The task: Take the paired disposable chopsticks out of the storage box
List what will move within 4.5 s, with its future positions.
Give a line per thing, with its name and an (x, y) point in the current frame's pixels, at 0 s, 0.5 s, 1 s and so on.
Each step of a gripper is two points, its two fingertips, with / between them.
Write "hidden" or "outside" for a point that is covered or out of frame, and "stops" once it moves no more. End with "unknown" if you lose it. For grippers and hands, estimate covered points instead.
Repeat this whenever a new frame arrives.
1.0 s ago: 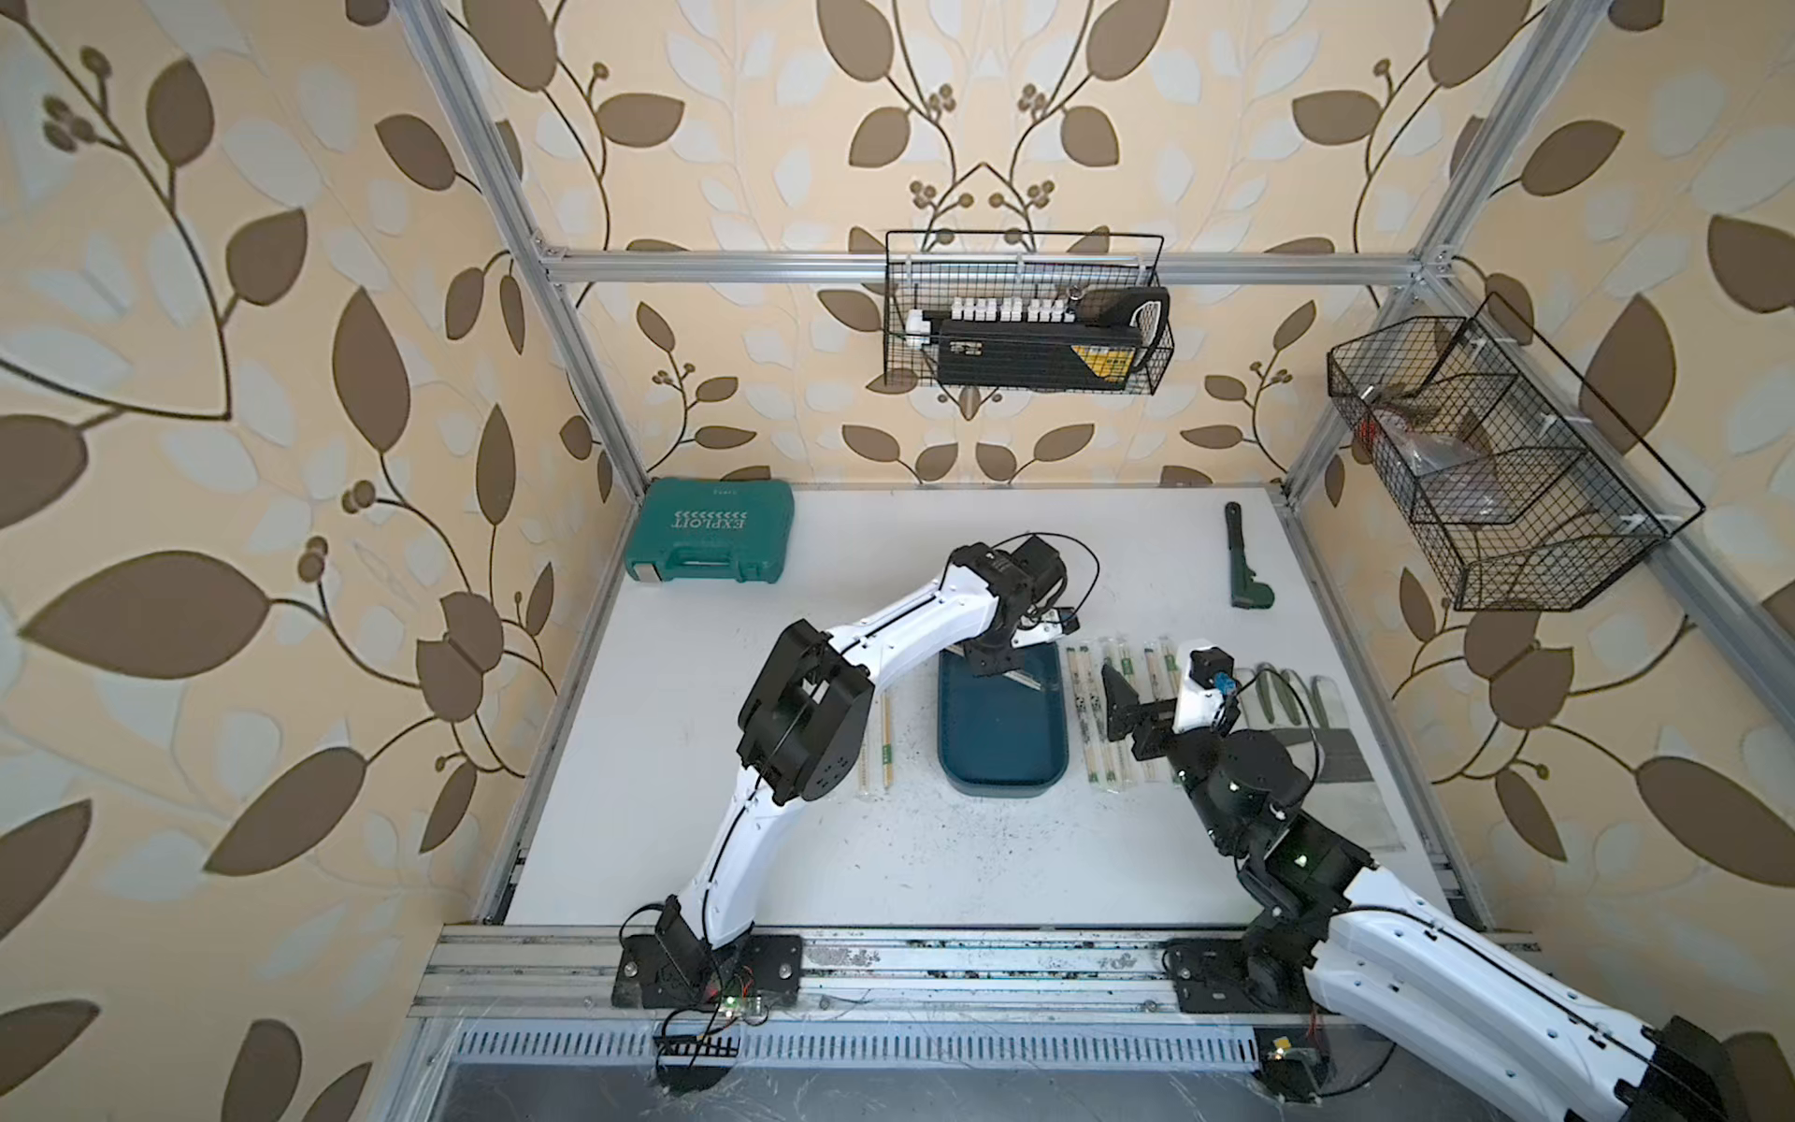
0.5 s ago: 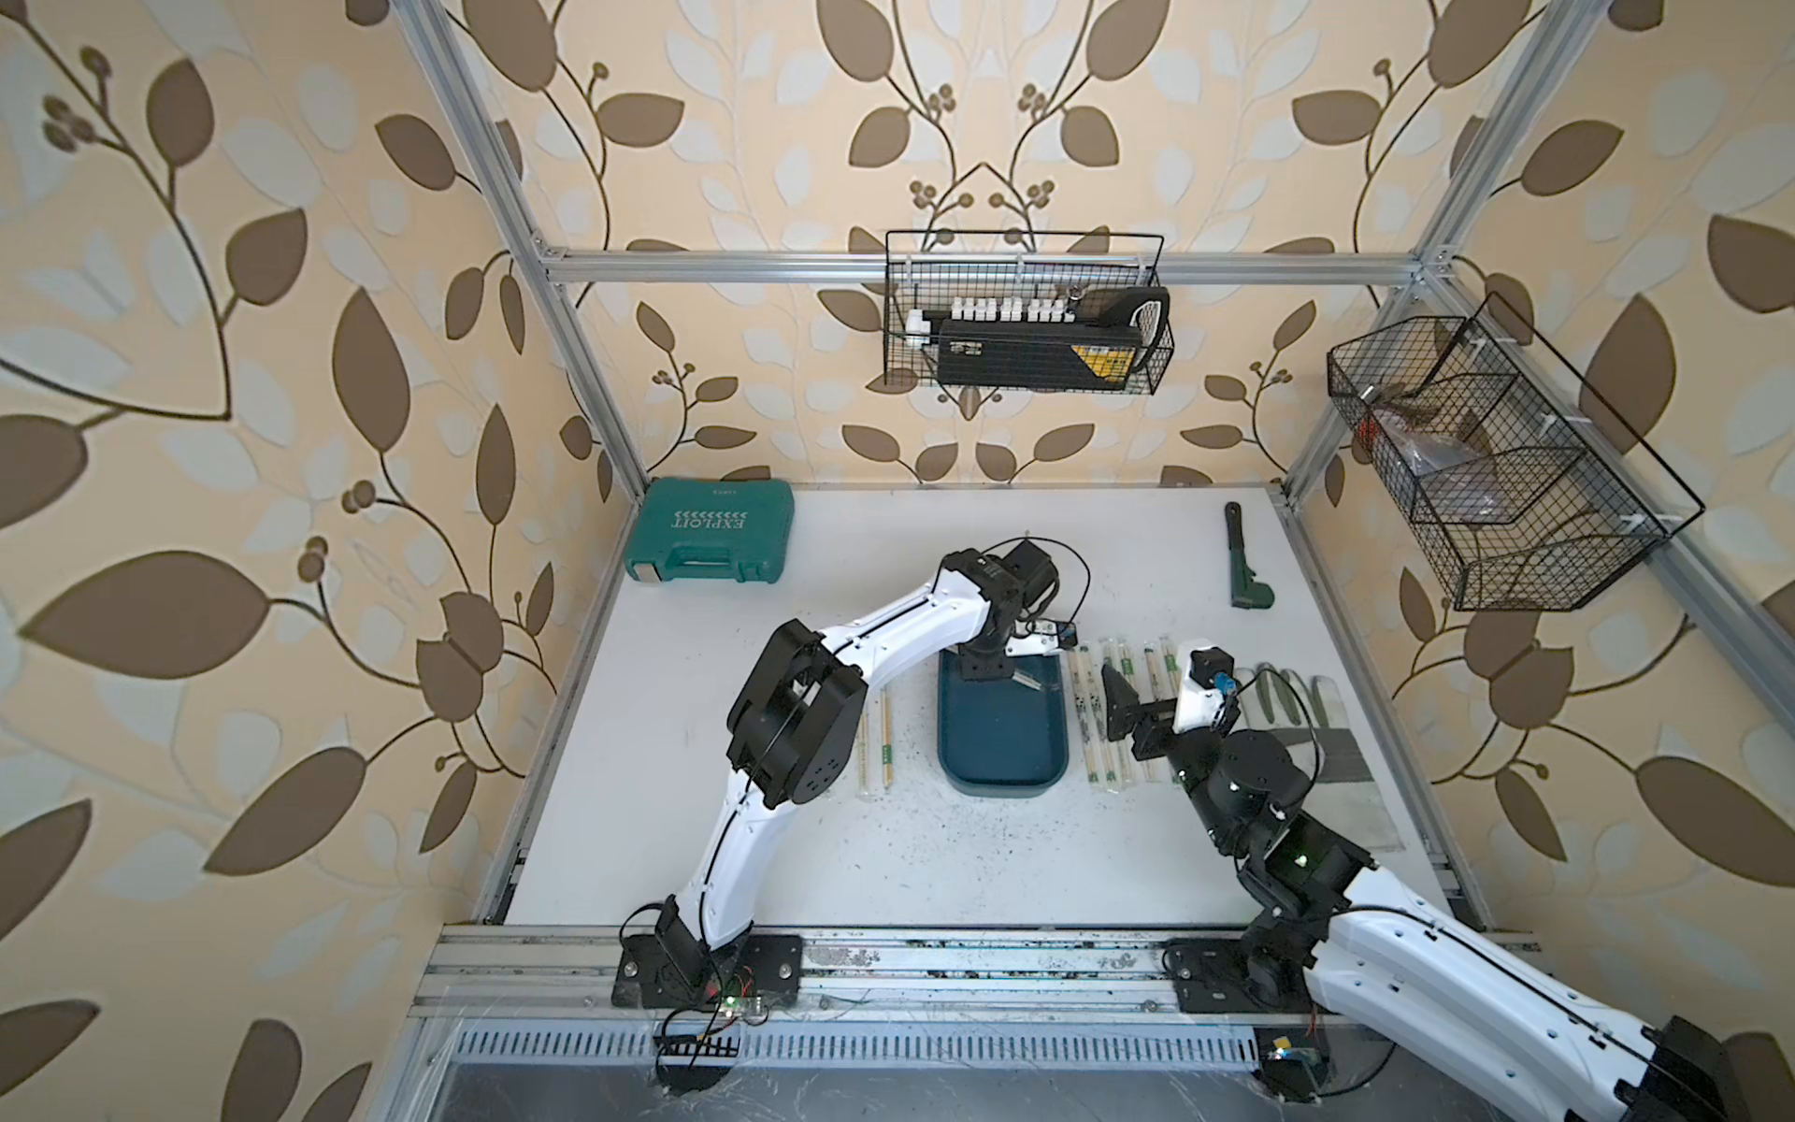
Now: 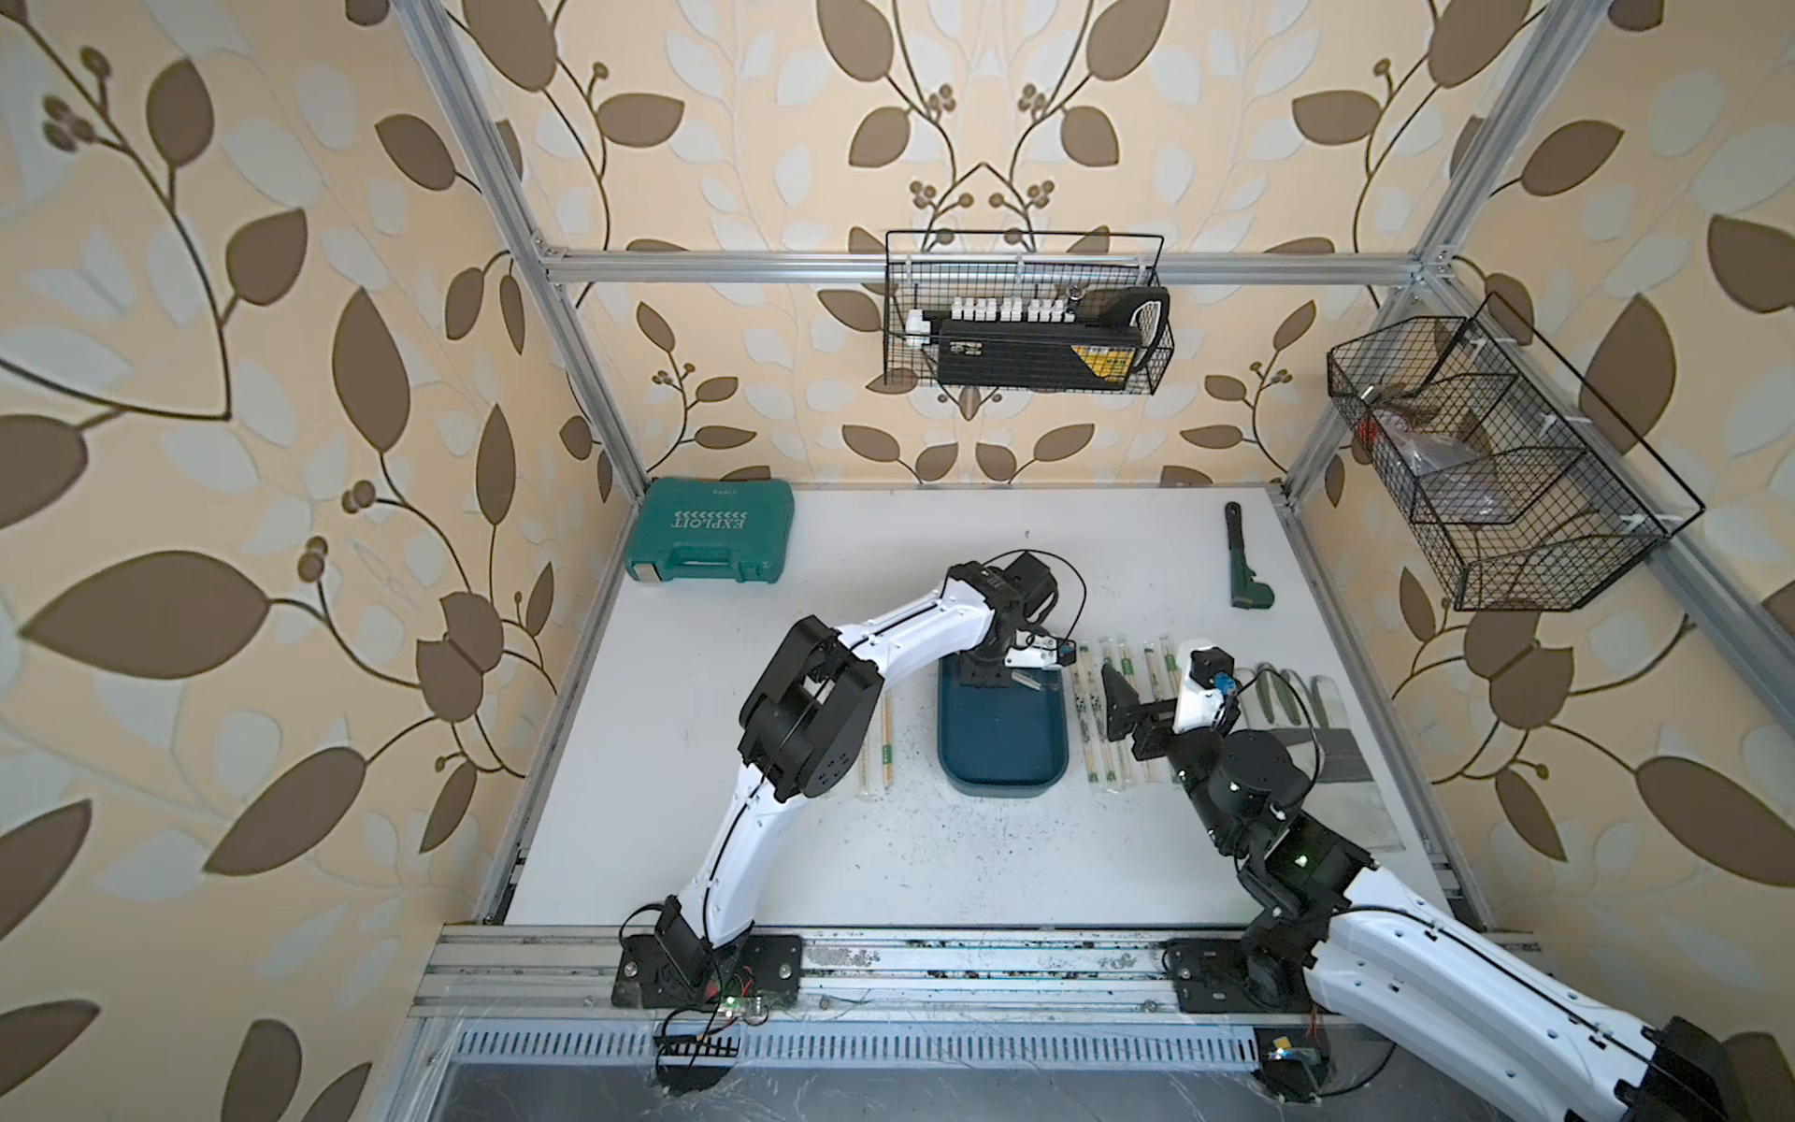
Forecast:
wrapped disposable chopstick pair: (1001, 670) (1001, 670) (973, 674) (890, 689) (915, 698) (920, 707) stops
left gripper: (973, 682)/(990, 668) (971, 682)/(985, 668) (959, 684)/(970, 678) (886, 684)/(898, 686) (910, 695)/(921, 695) (914, 704)/(926, 704) (902, 705)/(936, 705) (877, 686)/(914, 686) (673, 711)/(749, 702) (673, 694)/(758, 678)
right gripper: (1108, 668)/(1113, 735) (1105, 668)/(1111, 735) (1105, 668)/(1111, 735) (1105, 668)/(1111, 735) (1105, 668)/(1111, 735) (1105, 668)/(1111, 735) (1105, 666)/(1111, 733) (1109, 643)/(1111, 706) (1158, 645)/(1156, 687) (1161, 645)/(1158, 685)

